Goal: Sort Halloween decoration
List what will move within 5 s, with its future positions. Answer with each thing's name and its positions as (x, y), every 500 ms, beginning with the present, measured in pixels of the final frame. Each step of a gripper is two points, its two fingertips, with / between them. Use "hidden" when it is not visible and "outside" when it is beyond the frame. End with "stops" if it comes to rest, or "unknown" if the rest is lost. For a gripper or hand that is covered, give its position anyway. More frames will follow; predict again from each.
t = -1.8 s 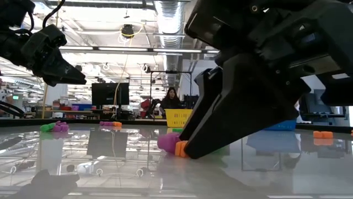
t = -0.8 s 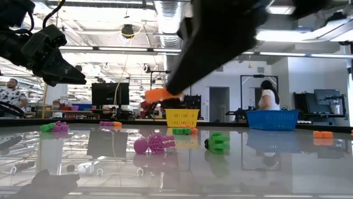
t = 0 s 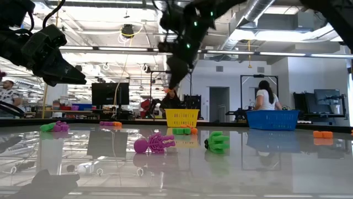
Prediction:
orange toy skeleton: (169, 91) (181, 96) hidden hidden hidden hidden hidden hidden hidden hidden hidden
purple toy skeleton: (60, 127) (60, 127) (60, 127) (60, 127) (60, 127) (60, 127) (58, 126) (56, 124) (54, 123) (58, 125) (58, 125)
robot's right gripper: (170, 89)/(171, 88) (179, 94)/(183, 95) (172, 92)/(179, 93) (116, 58)/(125, 66) (94, 40)/(107, 51) (47, 95)/(65, 97) (51, 122)/(69, 119) (59, 134)/(74, 131) (60, 125)/(63, 124) (108, 83)/(109, 84) (58, 101)/(67, 102)

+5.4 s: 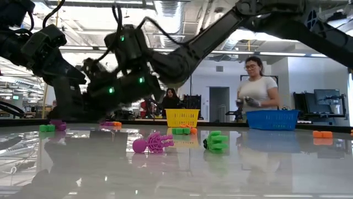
purple toy skeleton: (58, 125) (62, 127) (121, 100) (180, 73) (239, 46) hidden hidden hidden hidden hidden hidden
green toy skeleton: (47, 128) (50, 125) (51, 126) (53, 126) stops
robot's right gripper: (49, 115)/(68, 118) (63, 128)/(74, 129) (66, 109)/(69, 109) (104, 96)/(107, 97) (253, 45)/(251, 50) outside outside outside (214, 72)/(218, 84) (158, 103)/(155, 117) outside

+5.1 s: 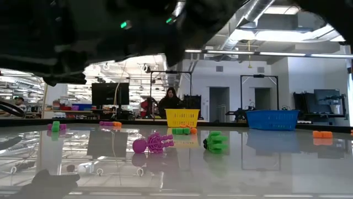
orange toy skeleton: hidden hidden hidden hidden hidden (57, 67) (157, 70) (183, 104) hidden hidden hidden
robot's right gripper: outside outside outside outside outside (88, 50)/(88, 51) (166, 72)/(167, 72) (183, 103)/(185, 103) (168, 94)/(174, 97) (110, 82)/(118, 86) (96, 107)/(104, 110)

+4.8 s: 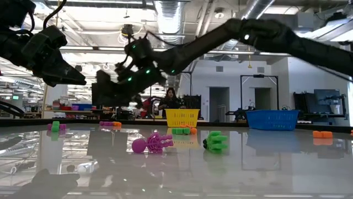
orange toy skeleton: (352, 133) (352, 133) (352, 133) (352, 133) (352, 133) (352, 133) (352, 133) (351, 133) (347, 133) (313, 95) (220, 68)
orange toy skeleton: (323, 134) (323, 134) (323, 134) (323, 134) (323, 134) (323, 134) (323, 134) (323, 134) (323, 134) (315, 134) (315, 134)
robot's right gripper: (96, 101)/(103, 104) (104, 110)/(113, 112) (105, 110)/(112, 111) (114, 109)/(121, 110) (209, 66)/(209, 69) (325, 79)/(325, 79) outside outside outside (323, 92)/(323, 92) (221, 74)/(221, 74)

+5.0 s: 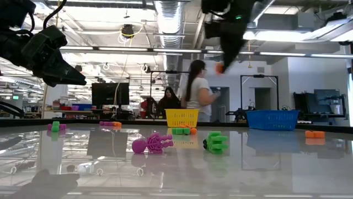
orange toy skeleton: (220, 68) (184, 97) hidden hidden hidden hidden hidden hidden hidden hidden hidden
robot's right gripper: (221, 74)/(221, 74) (184, 101)/(185, 101) (180, 99)/(185, 100) (123, 74)/(131, 81) (100, 105)/(109, 108) (109, 115)/(118, 118) (108, 118)/(116, 121) (108, 125)/(113, 126) (105, 112)/(111, 112) (109, 119)/(114, 119) (108, 121)/(111, 121)

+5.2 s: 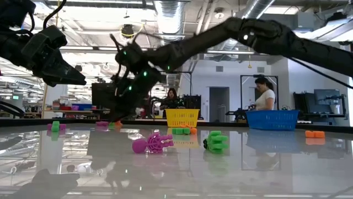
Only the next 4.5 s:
robot's right gripper: (109, 118)/(112, 119) (106, 110)/(109, 111) (106, 122)/(108, 122) (114, 115)/(116, 115) (106, 115)/(107, 115) (104, 117)/(105, 117) (109, 124)/(109, 124) (114, 106)/(116, 106) (101, 107)/(112, 109) (100, 121)/(113, 124)

